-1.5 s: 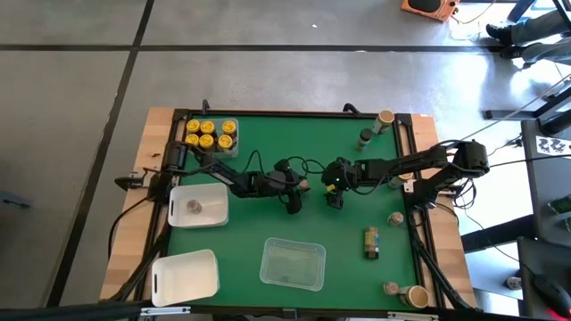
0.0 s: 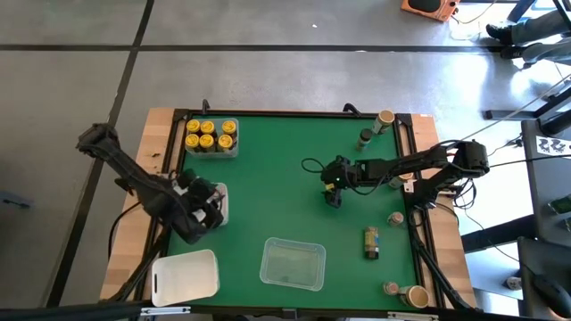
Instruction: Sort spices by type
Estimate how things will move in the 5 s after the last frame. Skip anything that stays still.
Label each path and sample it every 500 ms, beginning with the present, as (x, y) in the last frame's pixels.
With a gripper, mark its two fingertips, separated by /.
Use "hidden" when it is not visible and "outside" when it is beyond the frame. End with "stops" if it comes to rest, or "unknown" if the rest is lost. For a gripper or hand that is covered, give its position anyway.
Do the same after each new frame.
robot's left gripper: (218, 186)/(224, 195) (219, 189)/(225, 196) (219, 185)/(226, 193) (220, 185)/(229, 199) (237, 182)/(245, 198) (267, 185)/(272, 201) (276, 194)/(278, 211) (275, 197)/(277, 215) stops
robot's right gripper: (321, 192)/(326, 174) (320, 192)/(326, 174) (320, 192)/(325, 174) (316, 190)/(322, 172) (319, 190)/(325, 171) (349, 188)/(358, 171) (379, 211)/(391, 195) (388, 225)/(402, 209) (391, 227)/(405, 213) (386, 227)/(395, 218) (387, 226)/(394, 218)

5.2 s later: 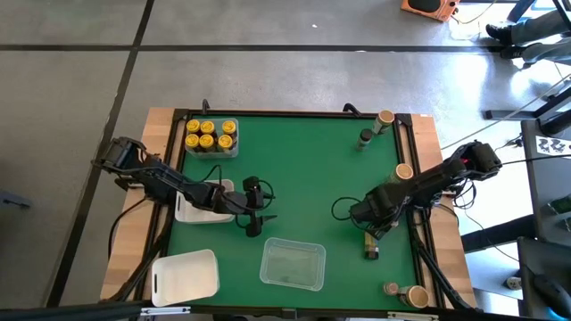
small pink spice jar: (395, 218) hidden hidden hidden hidden hidden hidden (319, 198) (319, 198) (319, 198) hidden
robot's left gripper: (276, 198)/(277, 216) (276, 198)/(277, 216) (276, 198)/(277, 216) (276, 198)/(277, 216) (276, 198)/(277, 216) (276, 198)/(277, 216) (276, 198)/(277, 216) (291, 193)/(293, 210) (319, 188)/(321, 204) (323, 191)/(324, 206) (325, 194)/(325, 203)
robot's right gripper: (386, 225)/(393, 217) (382, 225)/(393, 212) (384, 226)/(394, 214) (381, 218)/(387, 210) (342, 201)/(347, 192) (326, 202)/(329, 192) (322, 206)/(326, 192) (338, 207)/(344, 190) (343, 204)/(350, 188) stops

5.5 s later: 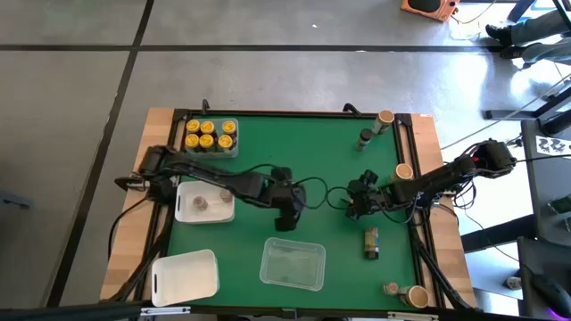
robot's left gripper: (296, 194)/(296, 204) (245, 188)/(249, 198) (216, 190)/(222, 197) (212, 187)/(219, 194) (211, 186)/(220, 198) (225, 180)/(234, 193) (261, 189)/(266, 207) (292, 201)/(293, 219) (292, 206)/(292, 223) stops
robot's right gripper: (341, 199)/(349, 184) (340, 199)/(348, 184) (339, 198)/(347, 183) (338, 198)/(346, 183) (338, 198)/(346, 183) (338, 203)/(345, 187) (339, 211)/(343, 194) (349, 234)/(352, 216) (353, 266)/(358, 251) (372, 281)/(382, 264) (388, 294)/(397, 275)

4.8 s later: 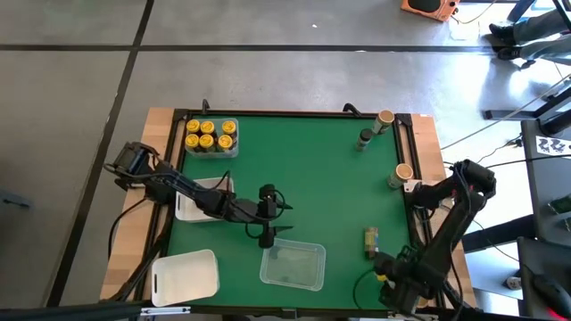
small pink spice jar: (391, 288) hidden hidden hidden hidden hidden hidden hidden (325, 184) stops
robot's left gripper: (293, 209)/(293, 227) (293, 209)/(293, 227) (293, 209)/(293, 226) (293, 209)/(293, 226) (293, 209)/(293, 227) (287, 206)/(287, 223) (277, 198)/(279, 214) (276, 198)/(278, 214) (284, 189)/(290, 206) (305, 168)/(311, 185) (322, 170)/(326, 186)
robot's right gripper: (387, 291)/(396, 272) (386, 296)/(393, 277) (389, 296)/(394, 282) (389, 291)/(394, 279) (358, 240)/(361, 228) (334, 197)/(335, 186) (324, 185)/(325, 174) (322, 192)/(325, 181) (337, 203)/(339, 185) (343, 197)/(346, 179) (342, 196)/(347, 179)

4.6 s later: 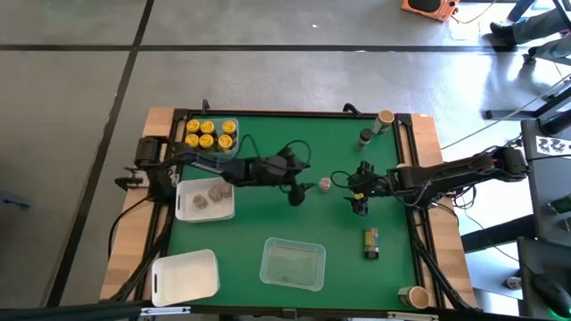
small pink spice jar: (325, 184) (325, 184) (325, 184) (324, 184) (308, 183) hidden hidden hidden hidden hidden hidden
robot's left gripper: (310, 166)/(316, 183) (324, 171)/(327, 187) (328, 173)/(331, 189) (329, 178)/(330, 188) (316, 176)/(317, 187) (272, 175)/(275, 185) (231, 181)/(235, 191) (227, 188)/(232, 198) (226, 195)/(231, 204) (224, 192)/(232, 204) (219, 186)/(226, 200)
robot's right gripper: (344, 198)/(347, 180) (341, 196)/(346, 179) (340, 192)/(346, 175) (338, 191)/(344, 174) stops

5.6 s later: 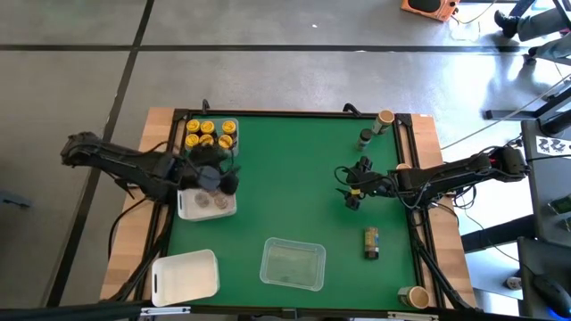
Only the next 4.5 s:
robot's left gripper: (229, 156)/(240, 167) (217, 138)/(231, 146) (220, 134)/(235, 142) (219, 134)/(235, 143) (223, 136)/(232, 142) (223, 136)/(232, 143) (223, 136)/(232, 143) (223, 136)/(232, 143) (225, 131)/(235, 139) (229, 142)/(237, 152)
robot's right gripper: (336, 188)/(342, 171) (333, 172)/(342, 157) (335, 165)/(345, 150) stops

